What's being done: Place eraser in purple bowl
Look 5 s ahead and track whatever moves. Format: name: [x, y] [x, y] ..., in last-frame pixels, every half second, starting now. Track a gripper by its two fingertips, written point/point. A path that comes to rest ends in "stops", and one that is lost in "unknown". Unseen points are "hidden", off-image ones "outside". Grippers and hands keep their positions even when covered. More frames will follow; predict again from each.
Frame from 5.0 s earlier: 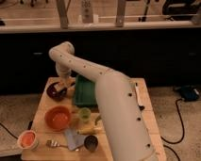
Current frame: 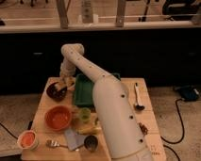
whiteboard eraser: [64, 85] [65, 85] [65, 85] [66, 85] [63, 84] [60, 84] [58, 90] stops
robot's right gripper: [64, 84]/[63, 83] [64, 84]/[63, 83] [65, 85]/[63, 83] [66, 85]/[63, 83] [67, 88]/[58, 79] [68, 89]/[55, 77] stops

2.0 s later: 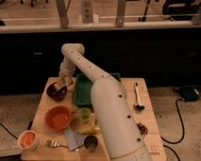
whiteboard eraser: [63, 84] [60, 84] [58, 90] stops

